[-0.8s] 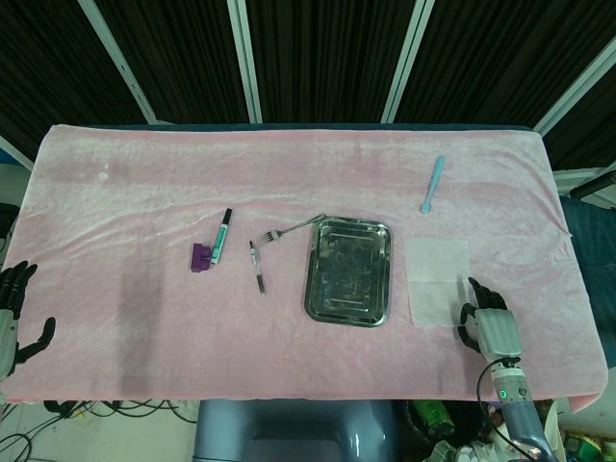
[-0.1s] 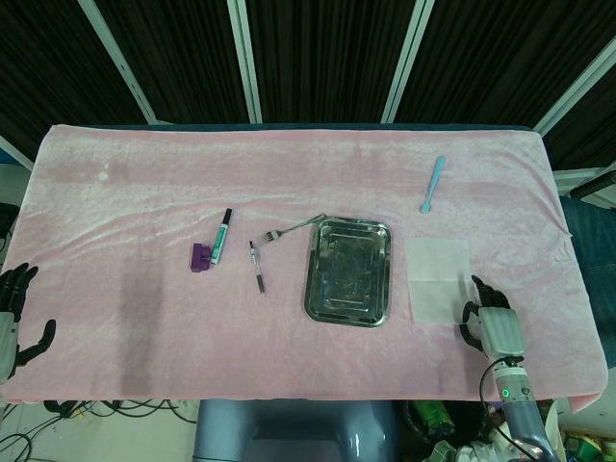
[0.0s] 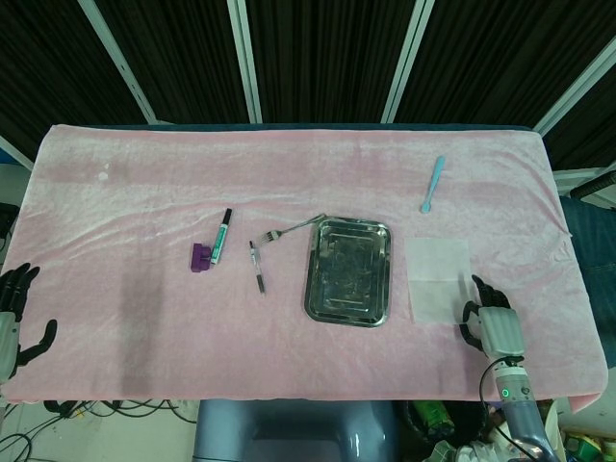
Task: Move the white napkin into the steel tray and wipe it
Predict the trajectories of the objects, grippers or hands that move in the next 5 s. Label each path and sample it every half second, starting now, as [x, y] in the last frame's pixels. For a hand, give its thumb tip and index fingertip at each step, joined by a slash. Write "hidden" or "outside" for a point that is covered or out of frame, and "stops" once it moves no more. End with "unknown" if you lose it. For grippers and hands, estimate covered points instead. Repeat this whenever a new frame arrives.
white napkin: [441, 281] [424, 277] [398, 271] [366, 270] [357, 274] [354, 270] stops
right robot hand: [463, 325]/[464, 320] [437, 323]/[439, 317] [411, 319]/[413, 314] [388, 313]/[390, 308] [374, 320]/[375, 314] [371, 314]/[371, 308] [369, 312]/[369, 307] [367, 314]/[368, 309] [365, 315]/[367, 309] [364, 316]/[364, 307] [365, 318]/[359, 297]

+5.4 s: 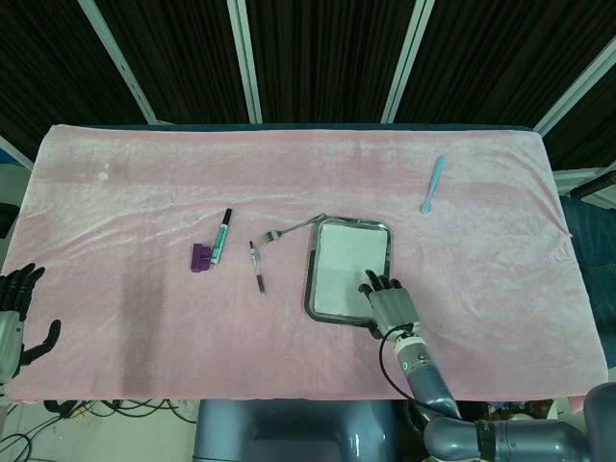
right robot hand: [369, 323]/[360, 290] [357, 306]/[348, 270] [348, 299]/[340, 264] [347, 300]/[339, 267] [349, 299]/[339, 269] [346, 297]/[337, 269] [345, 297]/[334, 269] [344, 299]/[334, 268] [350, 294]/[340, 260] [418, 286]/[413, 248] [499, 336]/[505, 291]

